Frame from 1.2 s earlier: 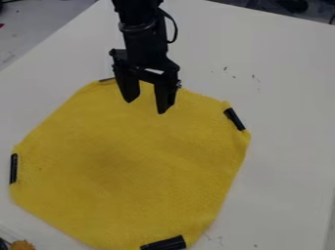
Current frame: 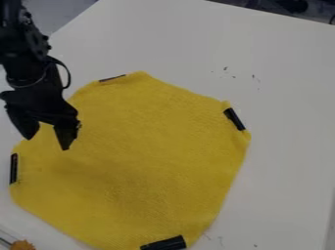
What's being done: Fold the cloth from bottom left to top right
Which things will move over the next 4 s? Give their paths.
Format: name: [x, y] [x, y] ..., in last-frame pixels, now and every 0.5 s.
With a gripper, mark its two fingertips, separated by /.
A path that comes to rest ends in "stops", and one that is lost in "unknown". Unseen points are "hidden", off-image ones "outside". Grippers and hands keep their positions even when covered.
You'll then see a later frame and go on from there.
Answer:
yellow cloth with black tape: [131, 162] [131, 162] [130, 162] [124, 163] [117, 165] [128, 163] [140, 160] [149, 158] [149, 157]
black robot gripper: [29, 139]/[65, 149] [1, 153]/[30, 163] [1, 164]/[18, 173] [3, 168]/[11, 173] [15, 163]/[17, 165] [52, 149]/[56, 151] [90, 135]/[94, 136] [121, 123]/[130, 124] [130, 114]/[153, 122]

